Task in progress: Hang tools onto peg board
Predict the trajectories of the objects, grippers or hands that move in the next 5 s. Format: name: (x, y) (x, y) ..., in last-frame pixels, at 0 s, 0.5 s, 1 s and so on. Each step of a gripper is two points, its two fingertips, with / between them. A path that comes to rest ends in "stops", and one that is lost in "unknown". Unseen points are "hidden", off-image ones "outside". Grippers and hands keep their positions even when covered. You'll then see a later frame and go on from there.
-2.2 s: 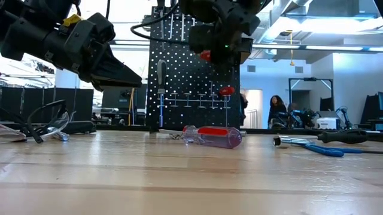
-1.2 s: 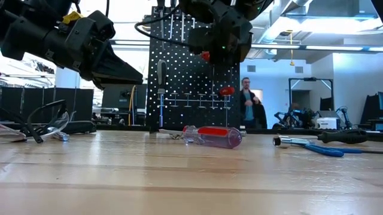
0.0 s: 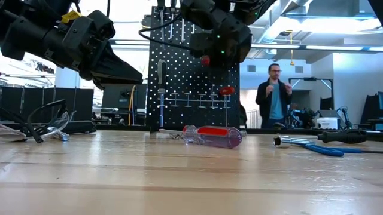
red T-handle hex key: (212, 76) (212, 81) (214, 88) (214, 95) (214, 101) (214, 105) stops
clear and red handled screwdriver: (203, 136) (203, 136) (203, 136) (203, 136) (203, 136) (203, 136) (203, 136) (203, 136) (203, 137) (201, 136) (194, 111)
robot's left gripper: (142, 83)/(142, 79) (142, 83)/(142, 79) (142, 83)/(142, 79) (142, 83)/(142, 79) (142, 83)/(142, 79) (141, 83)/(140, 80) (136, 83)/(130, 82) (166, 107)/(159, 113) (182, 126)/(172, 135) (168, 145)/(161, 148) (162, 146)/(161, 146)
robot's right gripper: (219, 65)/(220, 59) (218, 70)/(218, 64) (220, 80)/(220, 74) (217, 87)/(218, 76) (206, 83)/(208, 68) (197, 70)/(200, 56) (252, 86)/(250, 86) (225, 98)/(229, 105) (227, 94)/(228, 99) (228, 93)/(229, 99) (233, 90)/(234, 95)

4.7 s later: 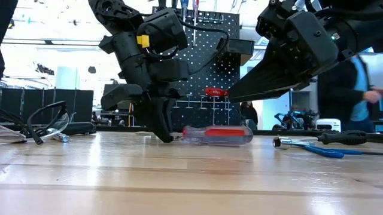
clear and red handled screwdriver: (200, 136) (191, 95) (181, 54) (173, 36) (170, 36) (178, 30) (192, 19) (206, 8) (207, 8) (207, 8) (206, 14)
robot's left gripper: (163, 148)/(161, 148) (160, 133)/(160, 133) (168, 74)/(168, 73) (169, 52)/(169, 51) (168, 58)/(168, 57) (165, 80)/(163, 75) (136, 108)/(133, 105) (135, 125)/(131, 123) stops
robot's right gripper: (229, 93)/(230, 99) (244, 78)/(247, 80) (208, 45)/(217, 55) outside/(194, 7) outside/(186, 3) (184, 16)/(186, 24) outside outside outside outside outside

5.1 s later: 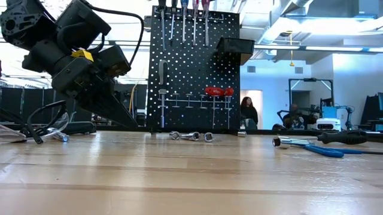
long chrome socket: (291, 142) (291, 142) (291, 142) (291, 142) (291, 142) (288, 143) (281, 143) (237, 118) (200, 36) (212, 22) (223, 9)
blue-handled pliers: (329, 149) (329, 149) (329, 149) (329, 149) (329, 149) (342, 153) stops
robot's left gripper: (136, 127)/(132, 126) (135, 128)/(131, 126) (133, 128)/(129, 127) (131, 128)/(126, 127) (141, 115)/(136, 113) (141, 115)/(136, 113) (141, 114)/(136, 112) (141, 114)/(136, 112) (142, 110)/(135, 108) (130, 77)/(122, 73) (125, 73)/(120, 69)
robot's right gripper: outside outside/(211, 2) outside (249, 1)/(247, 8) (299, 116)/(292, 118) (290, 165)/(287, 162) (273, 158)/(272, 157) (228, 117)/(229, 118) (193, 35)/(194, 37) outside outside

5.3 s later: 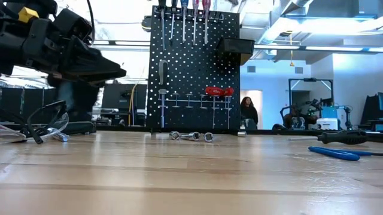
chrome socket: (209, 137) (209, 137) (209, 137) (209, 137) (210, 137) (214, 137) (218, 119) (226, 52) (232, 23) (234, 38) hidden
robot's left gripper: (125, 73)/(120, 69) (125, 74)/(120, 70) (125, 76)/(120, 72) (122, 83)/(117, 79) (124, 95)/(118, 93) (124, 96)/(117, 96) (125, 93)/(119, 93) (124, 95)/(118, 94) (123, 98)/(117, 97) stops
robot's right gripper: outside (227, 43)/(228, 43) (226, 40)/(232, 41) outside/(236, 1) (200, 87)/(212, 95) (201, 137)/(220, 139) (225, 141)/(228, 140) outside (235, 31)/(238, 31) (232, 44)/(237, 44) (229, 15)/(239, 16)

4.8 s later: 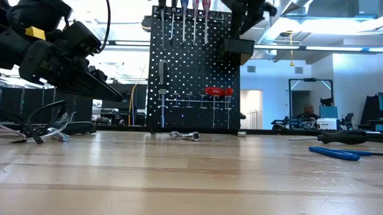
chrome socket: (190, 136) (190, 136) (190, 136) (192, 136) (205, 127) hidden (232, 27) hidden hidden hidden hidden
short chrome socket: (175, 136) (175, 136) (175, 136) (174, 135) (163, 134) (154, 134) (147, 134) (140, 134) (135, 134) hidden hidden
robot's left gripper: (122, 99)/(116, 98) (121, 101)/(115, 100) (122, 99)/(116, 98) (119, 105)/(113, 104) (119, 105)/(113, 104) (119, 104)/(113, 103) (119, 105)/(113, 104) (118, 105)/(113, 104) (124, 109)/(118, 110) (147, 133)/(148, 140) (128, 125)/(133, 133)
robot's right gripper: (231, 33)/(239, 34) (221, 10)/(230, 12) (186, 104)/(200, 105) (190, 140)/(202, 138) (209, 128)/(211, 127) outside (233, 35)/(238, 35) (230, 23)/(234, 24) (258, 7)/(261, 9) (278, 32)/(282, 34) (272, 41)/(276, 42)

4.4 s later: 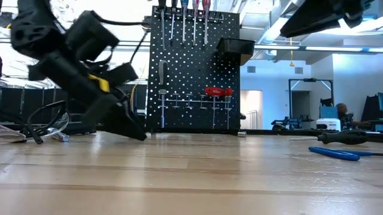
short chrome socket: hidden hidden (145, 135) hidden hidden (181, 104) hidden hidden hidden hidden hidden
robot's left gripper: (145, 132)/(144, 139) (127, 124)/(130, 133) (139, 126)/(144, 130) (151, 136)/(157, 140) (156, 140)/(157, 142) (190, 103)/(190, 103) (226, 17)/(231, 15) outside outside (249, 24)/(254, 24) (246, 32)/(251, 32)
robot's right gripper: (280, 31)/(284, 34) (273, 35)/(278, 37) (266, 51)/(271, 51) (265, 51)/(270, 52) (260, 57)/(265, 57) (262, 87)/(267, 85) (283, 114)/(287, 109) (294, 115)/(297, 110) stops

